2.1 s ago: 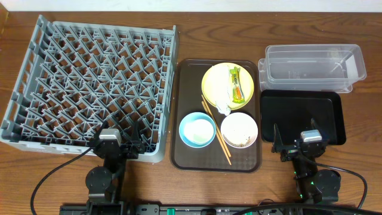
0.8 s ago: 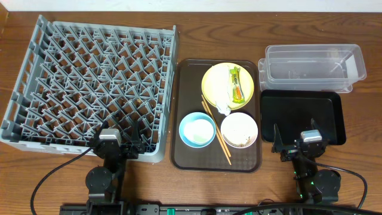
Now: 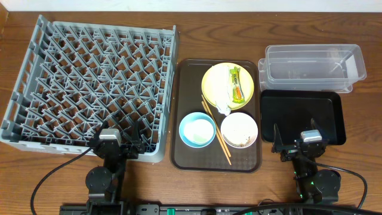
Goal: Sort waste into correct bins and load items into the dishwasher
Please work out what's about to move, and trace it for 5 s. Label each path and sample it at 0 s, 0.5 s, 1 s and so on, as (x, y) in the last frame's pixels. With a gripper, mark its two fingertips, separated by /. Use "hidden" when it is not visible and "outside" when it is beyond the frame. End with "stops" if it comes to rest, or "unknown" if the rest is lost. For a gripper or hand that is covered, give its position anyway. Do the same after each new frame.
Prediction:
green and orange snack wrapper: (237, 85) (237, 85) (237, 85) (237, 85) (237, 85) (237, 84) (254, 81) (298, 75) (300, 75) (300, 75) hidden
white paper napkin: (222, 90) (222, 90) (222, 90) (222, 90) (222, 90) (222, 90) (222, 90) (222, 90) (222, 90) (228, 80) hidden
robot's left gripper: (110, 122)/(138, 123) (111, 123)/(139, 123) (110, 131)/(138, 129) stops
robot's right gripper: (276, 124)/(310, 120) (277, 123)/(310, 120) (275, 103)/(307, 101) (256, 81)/(282, 77) (232, 81)/(255, 76) (233, 91)/(247, 91) (246, 80)/(246, 80) (288, 43)/(303, 55) (221, 79)/(240, 77) (222, 92)/(223, 92) (300, 48)/(307, 55)

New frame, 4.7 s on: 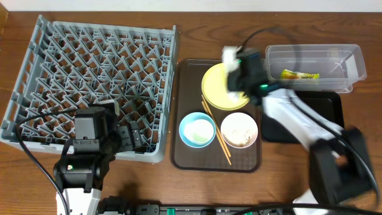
white paper napkin: (232, 73) hidden hidden (297, 69) stops
pale pink bowl: (239, 130) (239, 130) (239, 130) (239, 130) (239, 130) (239, 130) (239, 127) (258, 104) (281, 105) (303, 106) (309, 105)
rice and food scraps: (240, 131) (240, 131) (240, 131) hidden hidden hidden hidden hidden hidden hidden (303, 121)
robot's right gripper: (236, 74)/(236, 74) (302, 39)/(313, 48) (235, 113)/(250, 110) (220, 143)/(230, 137) (223, 141)/(229, 137) (225, 138)/(228, 136) (226, 134)/(226, 134) (249, 107)/(249, 107) (274, 103)/(274, 103) (299, 101)/(299, 101) (332, 100)/(332, 100)

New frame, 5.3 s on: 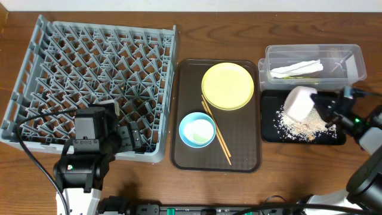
pale pink bowl: (299, 103) (255, 94) (232, 90) (226, 89) stops
white cup: (198, 130) (198, 130) (198, 130) (198, 130) (199, 131) (193, 102) (184, 91) (181, 98) (167, 98) (142, 101) (117, 117)
robot's left gripper: (112, 131)/(139, 127) (112, 131)/(139, 127) (112, 131)/(139, 127) (112, 131)/(139, 127) (112, 131)/(139, 127) (129, 113)/(154, 112) (171, 89)/(181, 106) (176, 92)/(180, 108) (174, 90)/(179, 104) (119, 112)/(137, 107) (99, 125)/(119, 117)
robot's right gripper: (309, 95)/(309, 95) (258, 89)/(258, 89) (218, 87)/(218, 87) (212, 104)/(219, 100) (207, 128)/(209, 127) (210, 82)/(210, 82) (191, 85)/(191, 85) (188, 92)/(188, 92) (194, 90)/(196, 85) (236, 92)/(249, 91) (245, 91)/(261, 90)

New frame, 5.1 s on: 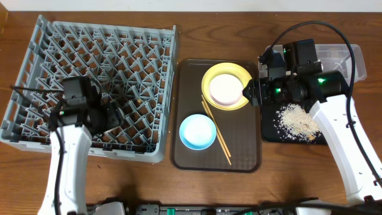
light blue bowl: (198, 132) (198, 132) (198, 132) hidden hidden hidden (123, 74) (111, 85) (111, 94) stops
robot's left gripper: (100, 124)/(120, 116) (103, 115)/(130, 106) (199, 119)/(222, 132) (210, 142)/(216, 147) (211, 125)/(212, 126) (149, 72)/(150, 72) (128, 69)/(128, 69) (94, 80)/(95, 71) (88, 81)/(94, 68) (141, 75)/(163, 69) (214, 72)/(235, 85)
robot's right gripper: (244, 92)/(262, 90) (249, 90)/(277, 89) (280, 91)/(309, 98) (285, 92)/(314, 100) (285, 92)/(314, 101) (285, 93)/(314, 102) (285, 94)/(314, 102) (285, 94)/(314, 102) (285, 94)/(314, 102) (286, 97)/(316, 105) (303, 105)/(335, 117)

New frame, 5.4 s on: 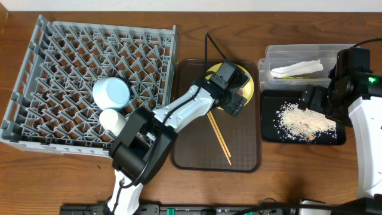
pale pink bowl: (226, 90) hidden hidden (170, 50) (145, 56) (139, 57) (143, 60) (136, 67) (133, 67) stops
robot's left gripper: (227, 95)/(242, 107) (232, 102)/(234, 103) (234, 86)/(234, 87) (175, 47)/(175, 47) (146, 50)/(146, 49) (144, 47)/(144, 47) (145, 47)/(145, 46) (116, 56)/(121, 43) (120, 70)/(139, 57) (178, 110)/(203, 108) (195, 127)/(219, 126)

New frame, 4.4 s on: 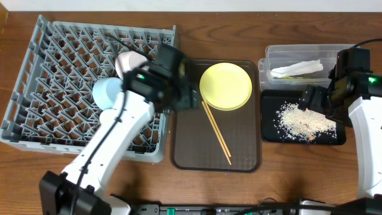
wooden chopstick: (216, 133) (216, 133) (214, 134) (203, 135) (198, 127) (173, 98) (155, 96) stops
wooden chopstick: (216, 125) (216, 125) (218, 124) (218, 124) (218, 124) (218, 124) (218, 124) (218, 124) (213, 124) (207, 123) (186, 97)
robot's left gripper: (172, 103)/(197, 101) (194, 125)/(218, 123) (194, 132)/(216, 130) (202, 131)/(208, 131) (200, 127)/(202, 127) (171, 87)/(173, 87) (153, 86)/(161, 87) (182, 100)/(195, 98) (212, 124)/(225, 124) (210, 126)/(211, 126) (190, 97)/(191, 98)

